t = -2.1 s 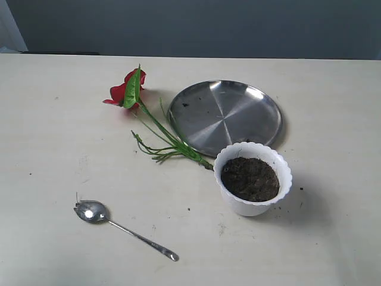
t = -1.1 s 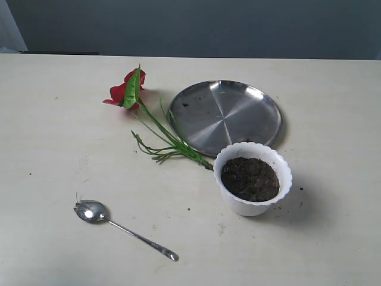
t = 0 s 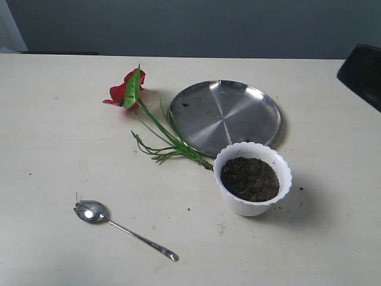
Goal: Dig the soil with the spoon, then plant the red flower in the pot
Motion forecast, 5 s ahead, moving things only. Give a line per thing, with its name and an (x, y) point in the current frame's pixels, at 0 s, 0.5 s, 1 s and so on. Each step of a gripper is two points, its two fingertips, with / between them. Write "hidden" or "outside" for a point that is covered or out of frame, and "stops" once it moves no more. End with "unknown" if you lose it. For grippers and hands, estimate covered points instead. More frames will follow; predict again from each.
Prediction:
robot's right gripper: (347, 58)/(347, 57) (306, 59)/(306, 59) outside outside (297, 70)/(297, 70) (146, 167)/(169, 148) (106, 214)/(127, 190) (114, 228)/(133, 204) (100, 232)/(119, 206) (103, 234)/(119, 211) (117, 228)/(118, 226)

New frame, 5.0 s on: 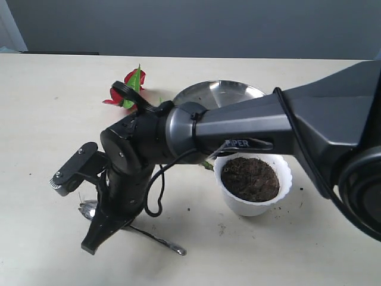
metal spoon: (128, 226) (113, 207) (167, 98) (222, 116) (277, 133) (302, 138) (292, 130) hidden hidden (284, 144) (285, 136)
robot's right gripper: (117, 228)/(118, 226) (98, 207)/(99, 205) (149, 95)/(150, 93) (213, 71)/(214, 69) (293, 125)/(294, 123) (278, 138)/(278, 136) (288, 137)/(287, 135) (273, 158)/(272, 156) (273, 163)/(271, 161) (271, 142)/(270, 140) (269, 152)/(268, 150)

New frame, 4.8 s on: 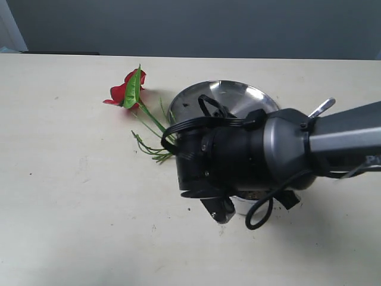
metal spoon: (283, 143) (289, 125) (283, 131) (289, 119) (287, 102) (274, 79) (233, 79) (227, 102) (225, 117) stops
red flower with green stems and leaf: (152, 118) (152, 118) (152, 118) (152, 118) (152, 118) (152, 118) (152, 118) (152, 118) (152, 118) (135, 109) (115, 99)
robot's right gripper: (269, 155)/(268, 153) (269, 135)/(268, 134) (268, 144)/(266, 142) (266, 144)/(265, 143) (278, 109)/(277, 106) (259, 86)/(260, 84) (226, 72)/(227, 71) (220, 102)/(223, 100) (165, 52)/(179, 47) (135, 131)/(155, 115) (129, 126)/(131, 125)

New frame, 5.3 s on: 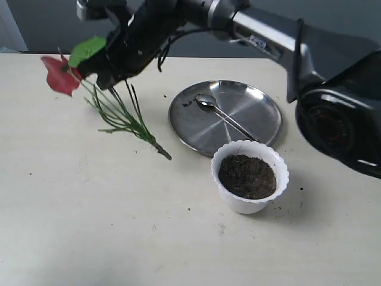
red flower with green stems and leaf: (102, 92) (160, 53) (210, 24) (233, 37) (257, 51) (276, 61) (290, 66) (279, 78) (268, 85) (270, 89) (266, 89)
robot's right gripper: (100, 85)/(103, 84) outside outside (300, 19)/(303, 19) (272, 58)/(275, 57) (269, 71)/(272, 70) (290, 81)/(293, 80) (275, 92)/(278, 91) (257, 113)/(259, 112) (265, 124)/(267, 123) (266, 129)/(268, 128)

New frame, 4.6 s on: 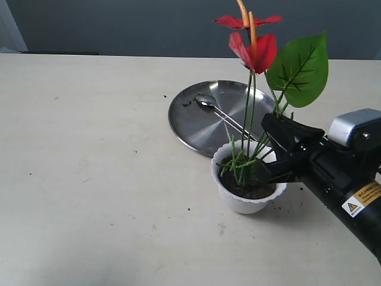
red flower with green stems and leaf: (271, 89) (265, 89) (269, 89) (275, 90) (282, 90) (286, 91) (283, 91) (286, 90) stops
robot's right gripper: (265, 124)/(267, 123) (266, 129)/(268, 129) (272, 128)/(274, 128) (276, 127)/(278, 127) (267, 145)/(282, 142) (263, 146)/(278, 143) (263, 142)/(278, 138) (269, 127)/(285, 124) (269, 141)/(285, 137) (275, 142)/(291, 137) (290, 149)/(307, 143)

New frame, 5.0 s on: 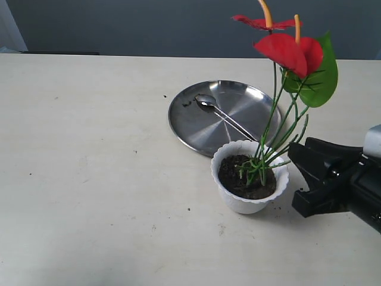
robot's right gripper: (290, 149)/(307, 143) (321, 142)/(321, 142) (366, 100)/(366, 100) outside outside outside stops

